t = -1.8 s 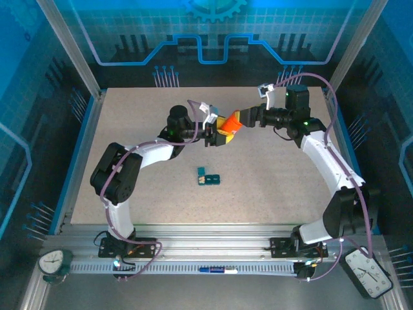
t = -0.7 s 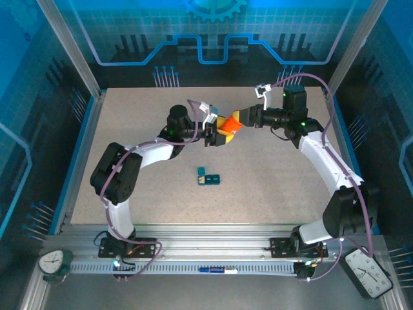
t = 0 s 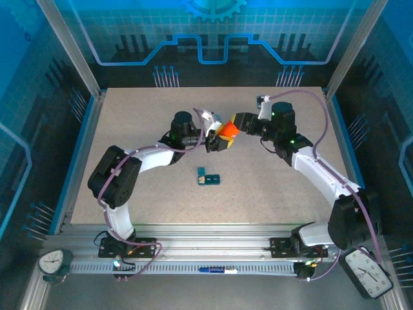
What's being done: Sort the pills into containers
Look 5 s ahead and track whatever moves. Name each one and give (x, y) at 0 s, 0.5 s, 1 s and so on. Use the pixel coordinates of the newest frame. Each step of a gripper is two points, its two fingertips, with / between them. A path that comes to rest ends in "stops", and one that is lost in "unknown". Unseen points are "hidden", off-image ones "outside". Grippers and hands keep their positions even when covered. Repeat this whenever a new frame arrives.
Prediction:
orange pill bottle: (230, 130) (230, 132) (229, 116) (228, 119) (227, 121) (228, 125) (228, 128) (228, 118) (228, 118) (228, 118) (225, 121)
robot's left gripper: (229, 131)/(233, 140) (228, 131)/(233, 140) (228, 119)/(230, 128) (230, 123)/(230, 132) (230, 124)/(230, 132) (230, 128)/(232, 137) (229, 127)/(234, 136) (228, 120)/(232, 129) (229, 121)/(230, 130) stops
robot's right gripper: (233, 118)/(240, 119) (235, 118)/(241, 121) (242, 106)/(254, 108) (233, 110)/(243, 106) (231, 112)/(237, 111) (231, 117)/(238, 117) (233, 115)/(240, 118) (234, 109)/(246, 111) (237, 108)/(247, 104) (231, 112)/(240, 108) (230, 111)/(235, 110)

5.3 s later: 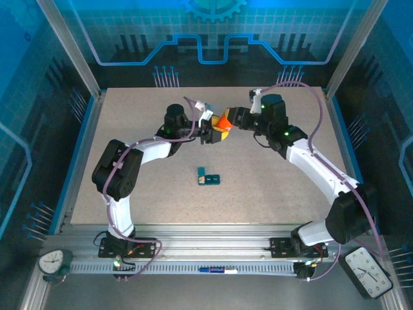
robot's right gripper: (228, 113)/(235, 115) (228, 112)/(238, 115) (237, 110)/(249, 107) (233, 113)/(240, 109) (232, 114)/(236, 111) (227, 115)/(234, 114) (227, 112)/(234, 114) (234, 111)/(247, 111) (230, 111)/(240, 106) (228, 116)/(235, 112) (227, 116)/(233, 113)

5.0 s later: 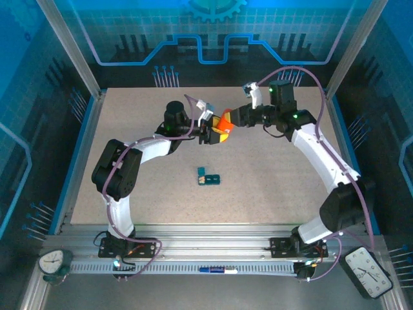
robot's right gripper: (227, 116)/(233, 114) (225, 116)/(233, 116) (228, 116)/(242, 115) (228, 113)/(239, 106) (226, 118)/(232, 114) (226, 120)/(233, 119) (222, 119)/(234, 120) (230, 113)/(246, 110) (227, 116)/(240, 108) (228, 122)/(239, 115) (230, 125)/(236, 121)

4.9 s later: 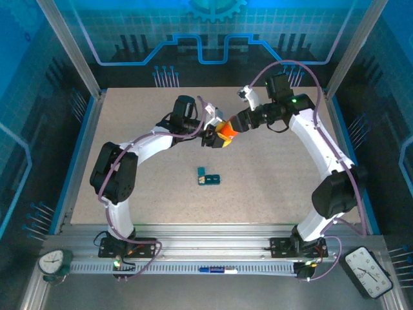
robot's right gripper: (230, 125)/(237, 120) (230, 127)/(237, 126) (228, 123)/(239, 125) (241, 115)/(254, 111) (238, 123)/(249, 117) (235, 123)/(244, 118) (235, 122)/(240, 119) (235, 125)/(241, 126) (232, 121)/(244, 125) (242, 114)/(254, 108) (235, 121)/(246, 113)

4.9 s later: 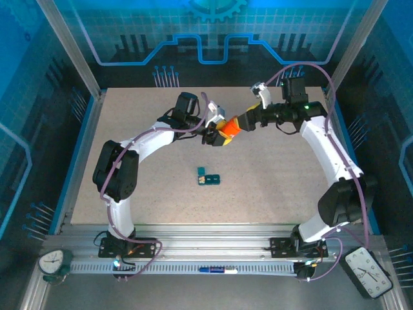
robot's left gripper: (230, 131)/(231, 140) (230, 131)/(231, 140) (230, 131)/(230, 140) (228, 136)/(229, 144) (227, 131)/(229, 141) (224, 130)/(228, 141) (222, 128)/(227, 139) (222, 126)/(228, 137) (230, 124)/(235, 135) stops
robot's right gripper: (235, 121)/(247, 113) (232, 124)/(242, 117) (232, 123)/(238, 120) (233, 126)/(239, 128) (233, 122)/(240, 125) (232, 123)/(239, 128) (231, 123)/(237, 128) (229, 119)/(237, 126) (225, 113)/(238, 124) (242, 111)/(256, 121) (244, 119)/(259, 128)

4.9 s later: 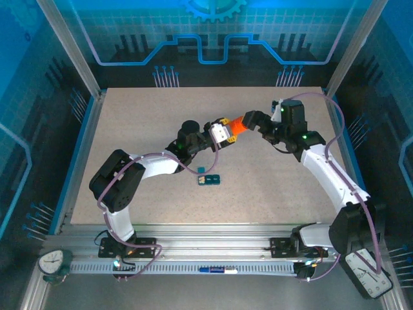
orange pill bottle: (236, 127) (235, 128) (235, 128) (235, 128) (234, 128) (232, 123) (230, 117) (231, 122) (232, 124) stops
robot's left gripper: (230, 124)/(235, 135) (230, 124)/(235, 136) (230, 124)/(235, 135) (230, 124)/(235, 135) (229, 126)/(234, 137) (228, 126)/(233, 136) (226, 117)/(231, 126) (233, 122)/(235, 132) (234, 125)/(236, 134) (234, 126)/(236, 135) (233, 128)/(236, 137)
robot's right gripper: (244, 120)/(259, 130) (239, 115)/(253, 120) (236, 119)/(249, 123) (238, 121)/(246, 123) (239, 122)/(245, 126) (237, 121)/(244, 128) (255, 110)/(267, 118) (238, 112)/(250, 107) (230, 117)/(242, 111) (232, 117)/(239, 114) (232, 119)/(241, 119)

